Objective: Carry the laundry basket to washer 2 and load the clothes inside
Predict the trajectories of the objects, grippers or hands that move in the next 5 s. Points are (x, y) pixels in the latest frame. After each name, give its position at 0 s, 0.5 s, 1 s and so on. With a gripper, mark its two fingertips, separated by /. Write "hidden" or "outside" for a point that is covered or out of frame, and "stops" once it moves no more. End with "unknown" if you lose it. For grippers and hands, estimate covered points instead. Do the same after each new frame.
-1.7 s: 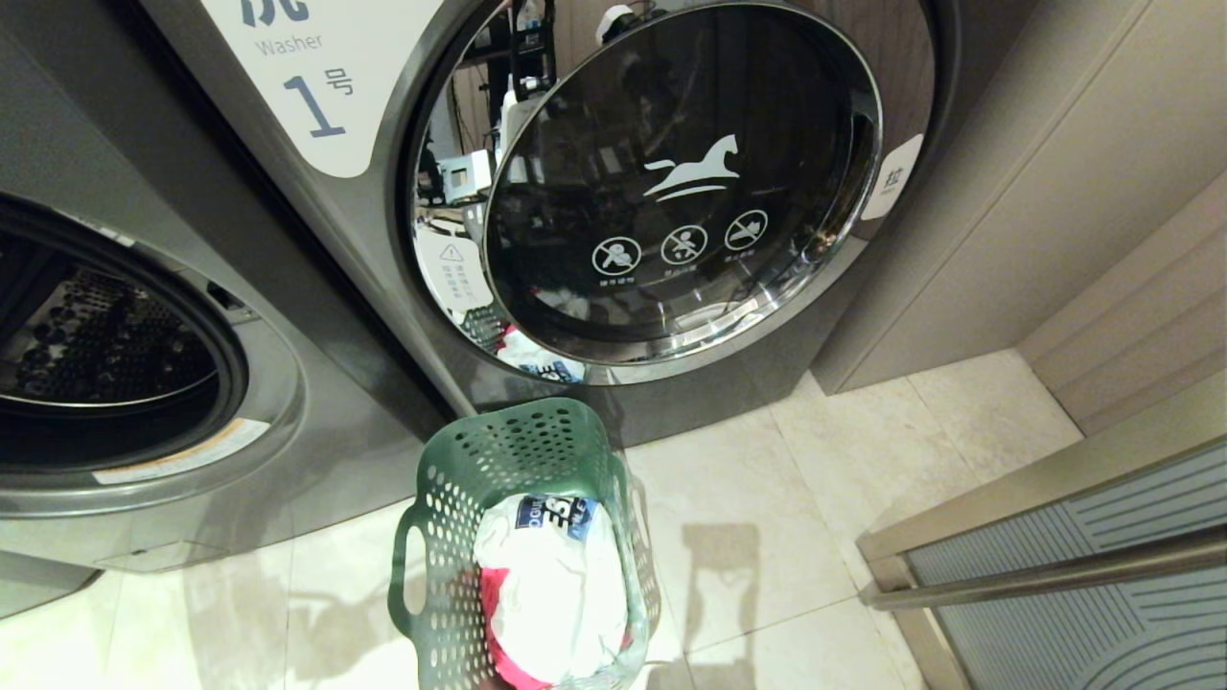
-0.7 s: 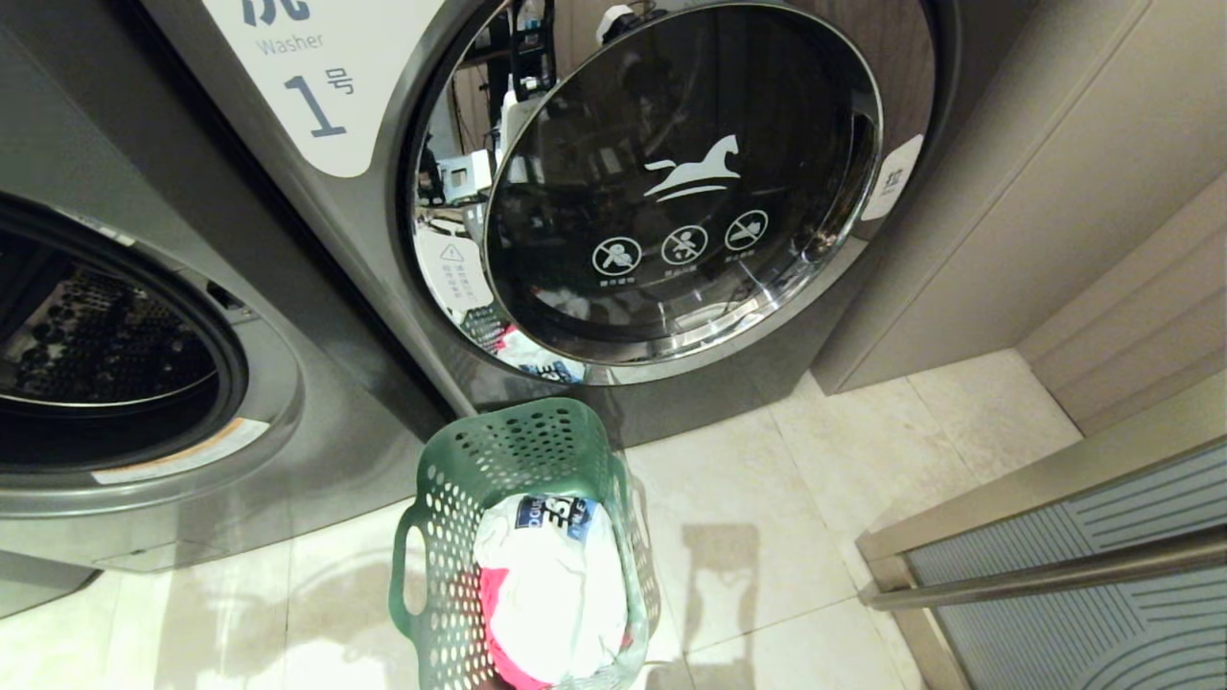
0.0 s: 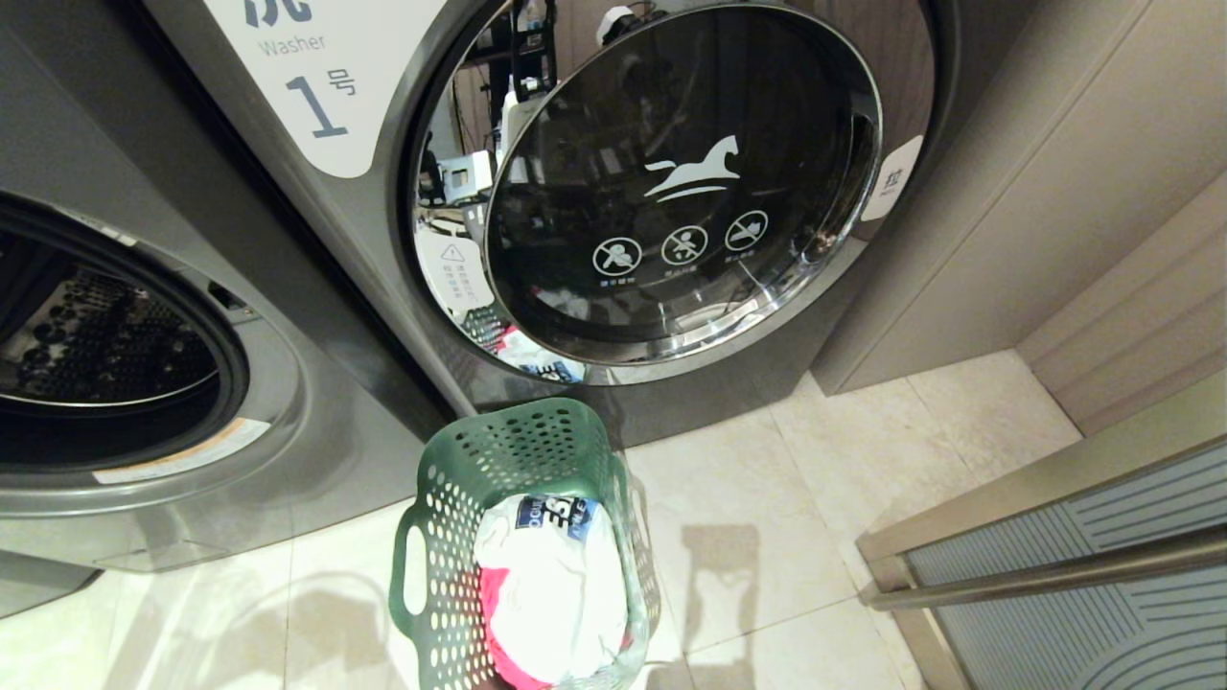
green laundry basket: (527, 552) (527, 552) (527, 552) (527, 552) (527, 552) (527, 552) (527, 552) (538, 552) (571, 552) (641, 552) (710, 552)
white printed shirt: (556, 583) (556, 583) (556, 583) (556, 583) (556, 583) (556, 583) (556, 583) (565, 583) (591, 583) (645, 580) (699, 578)
pink-red garment: (514, 629) (514, 629) (514, 629) (514, 629) (514, 629) (514, 629) (514, 629) (522, 629) (548, 631) (600, 625) (652, 619)
robot's left gripper: outside outside (19, 526)/(25, 525) outside outside stops

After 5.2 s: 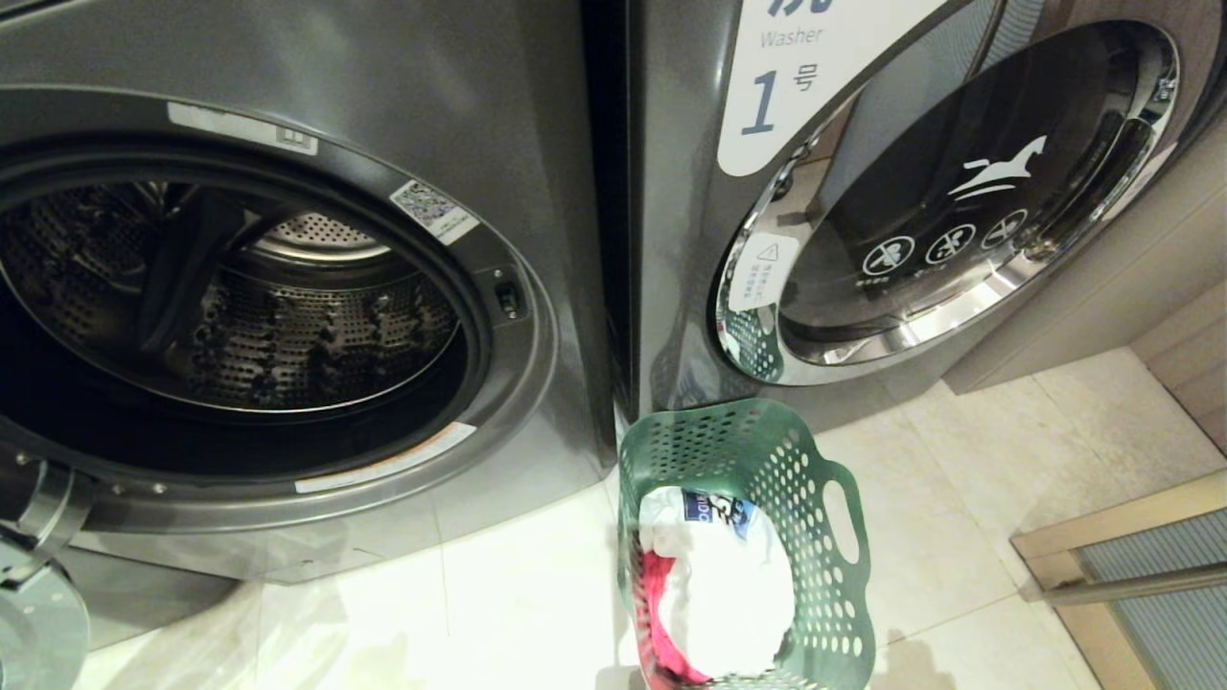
green laundry basket: (738, 552) (777, 556) (867, 575) (960, 595) (993, 599) (1027, 602) (1047, 604) stops
white printed shirt: (721, 577) (749, 582) (827, 607) (920, 634) (954, 639) (988, 645) (1008, 648) stops
pink-red garment: (673, 617) (700, 621) (775, 631) (862, 643) (894, 646) (926, 650) (945, 652) stops

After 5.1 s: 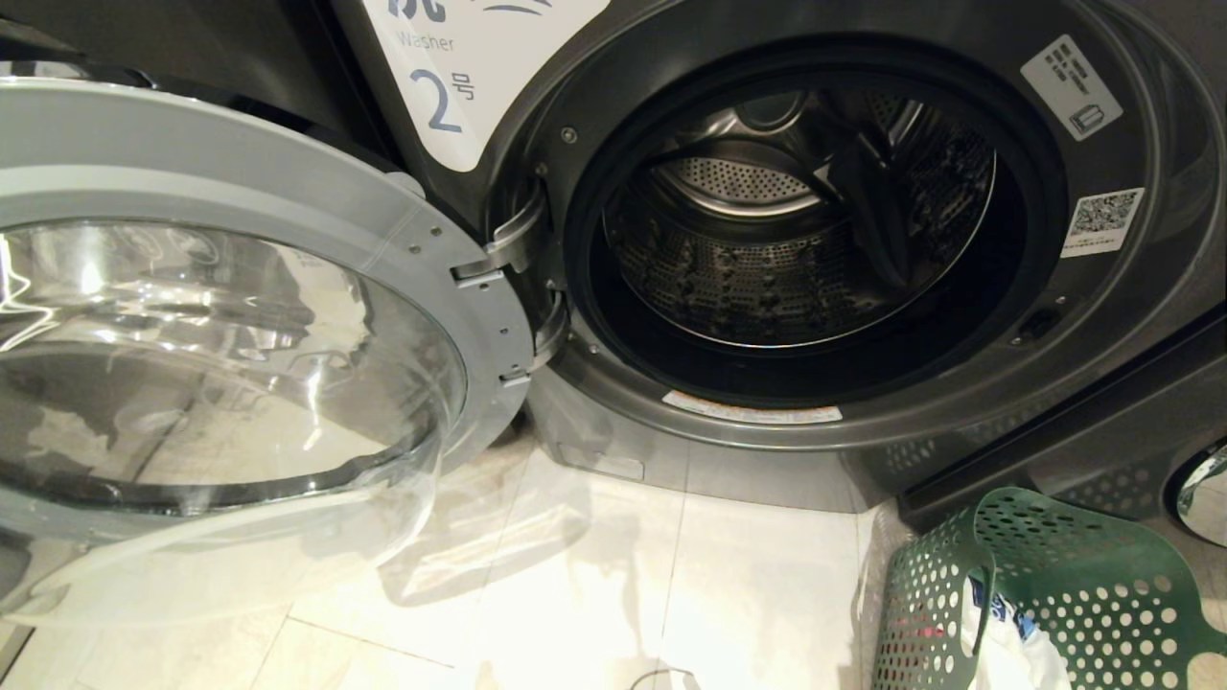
white printed shirt: (1008, 648) (1017, 644) (1026, 641) stops

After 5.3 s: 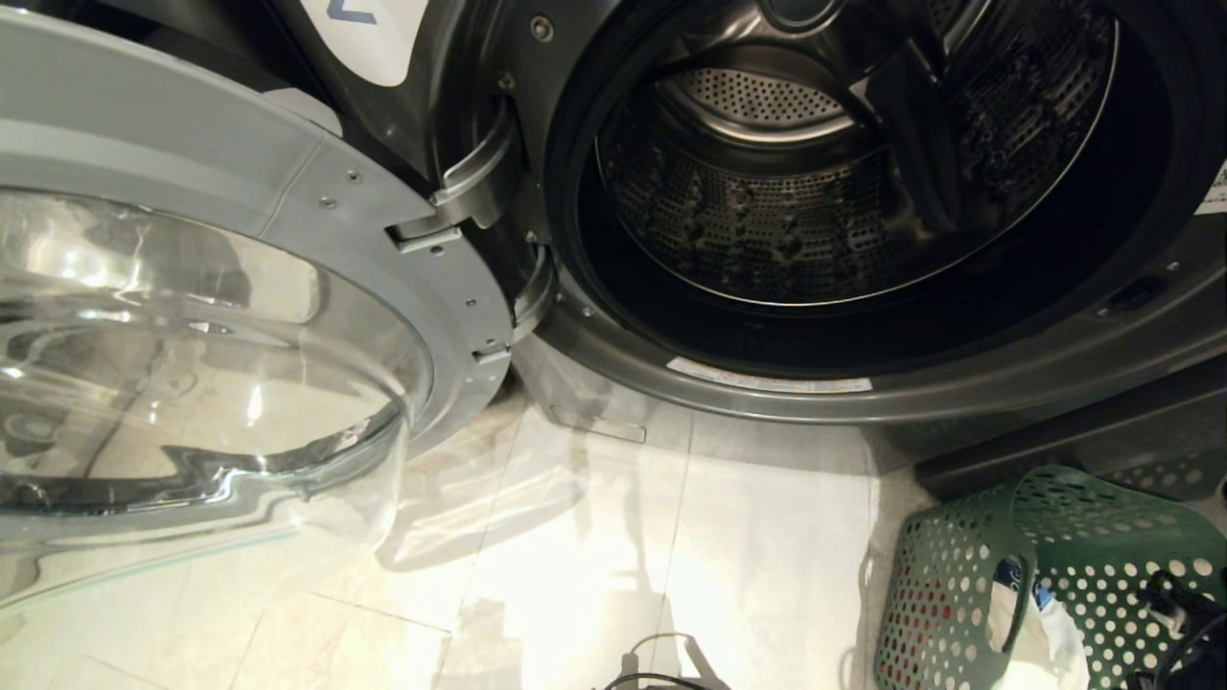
pink-red garment: (959, 636) (959, 636) (959, 636) (959, 636) (959, 636) (958, 636) (956, 639) (954, 641) (955, 641) (963, 637) (985, 630)
robot's right gripper: outside (1023, 665)/(1098, 675) (984, 679)/(1046, 684) (961, 650)/(1022, 643) (941, 638)/(1002, 625) (935, 653)/(1000, 643) (908, 655)/(970, 645) (915, 658)/(956, 652) (938, 657)/(953, 656) (964, 645)/(979, 644) (1016, 628)/(1032, 628)

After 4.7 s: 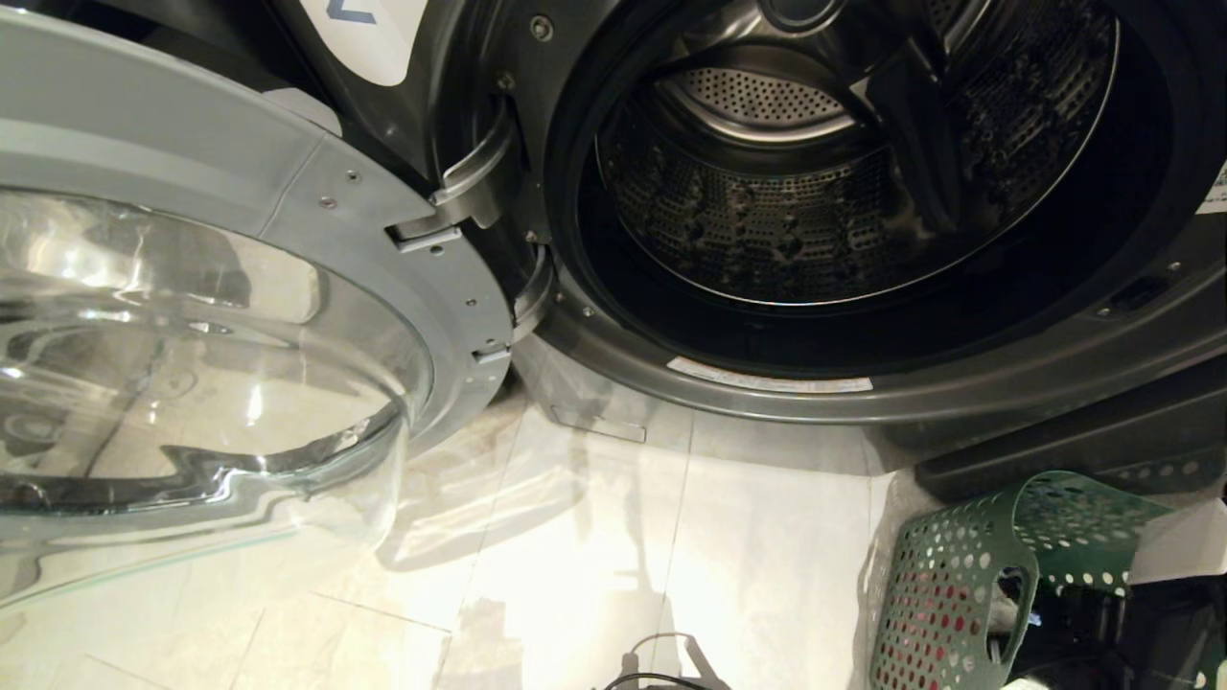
green laundry basket: (1054, 594) (1054, 594) (1054, 594) (1054, 594) (1054, 594) (1045, 593) (1027, 591) stops
white printed shirt: (1039, 640) (1057, 622) (1120, 600) (1143, 526) (1142, 502) (1097, 488) (1036, 465) (1005, 416) (941, 384) (868, 397) (833, 367)
pink-red garment: (968, 634) (993, 627) (1045, 621) (1095, 542) (1079, 538) (1029, 553) (976, 549) (956, 527) (930, 507) (888, 505) (858, 462)
yellow garment: hidden hidden hidden (997, 646) (997, 646) (985, 644) (966, 639) stops
robot's right gripper: (978, 637)/(994, 637) (1042, 631)/(1060, 632) (1157, 613)/(1183, 614) outside outside (1186, 447)/(1207, 428) (1070, 438)/(1080, 407) (1027, 348)/(1035, 321) (945, 278)/(956, 254) (816, 297)/(827, 277) (760, 193)/(776, 178)

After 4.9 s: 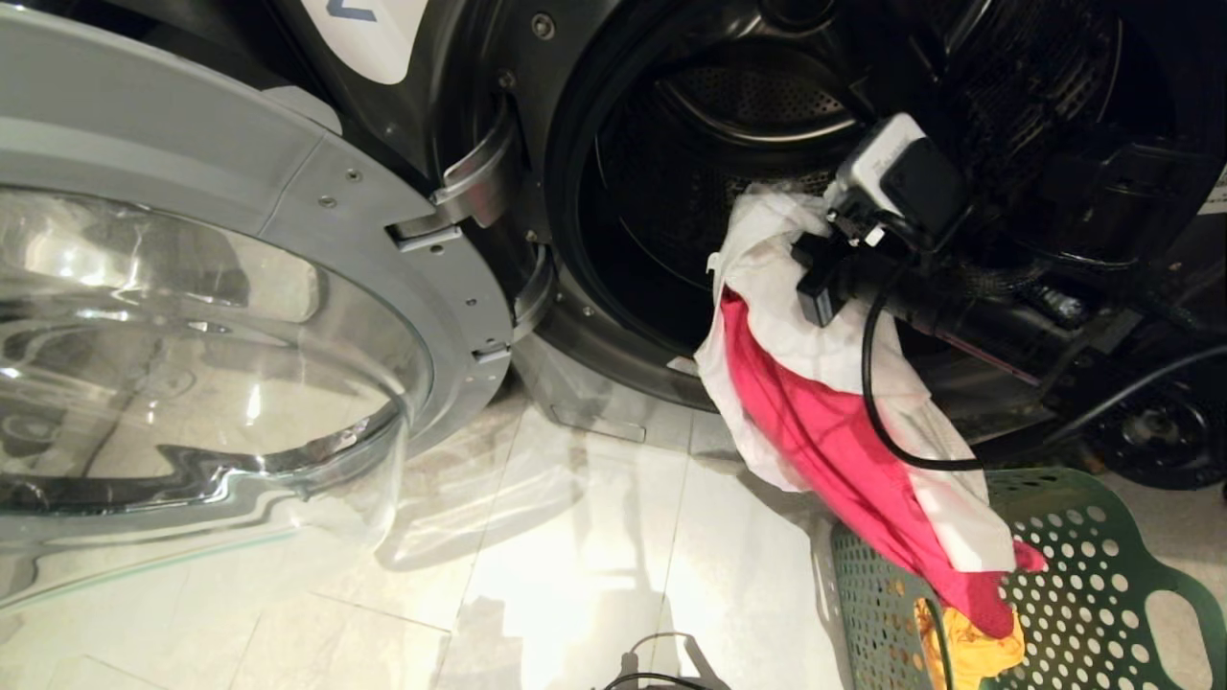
white printed shirt: (838, 370) (798, 348) (798, 340) (800, 329) (801, 316) (801, 314) (802, 321) (803, 353) stops
pink-red garment: (861, 464) (838, 453) (833, 440) (832, 426) (836, 413) (835, 410) (834, 413) (836, 428) stops
robot's right gripper: (764, 209)/(778, 194) (736, 134)/(750, 122) (756, 69)/(762, 64) (760, 66)/(766, 62) (814, 0)/outside outside (807, 70)/(813, 67) (790, 151)/(795, 149) (764, 154)/(817, 132) (768, 183)/(851, 140) (834, 336)/(925, 263)

